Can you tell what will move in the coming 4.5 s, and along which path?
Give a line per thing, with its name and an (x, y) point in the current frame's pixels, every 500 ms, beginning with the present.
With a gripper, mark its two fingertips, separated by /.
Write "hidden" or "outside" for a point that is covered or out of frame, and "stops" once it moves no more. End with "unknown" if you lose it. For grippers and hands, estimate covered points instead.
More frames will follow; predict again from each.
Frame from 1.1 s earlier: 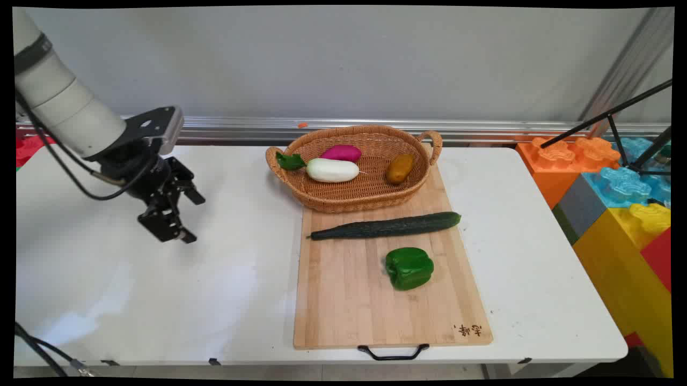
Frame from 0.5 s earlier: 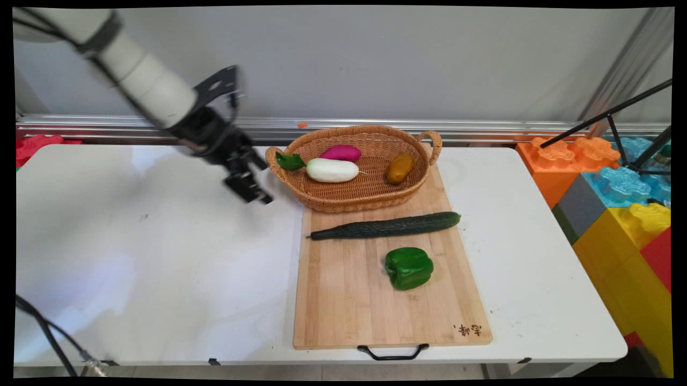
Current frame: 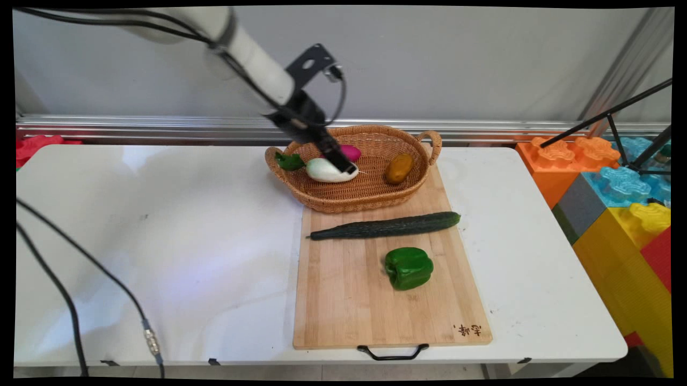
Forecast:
yellow-brown potato: (399, 168) (399, 168) (399, 168) (398, 162) (396, 150) (391, 145) (372, 178) (332, 229) (330, 255) (331, 277)
robot gripper: (353, 170)/(343, 155) (379, 172)/(368, 158) (404, 173)/(393, 160) (412, 168)/(401, 155) (408, 159)/(398, 145) (402, 155)/(392, 139) (378, 192)/(374, 172) (334, 246)/(336, 221) (334, 271)/(335, 245) (337, 293)/(336, 266)

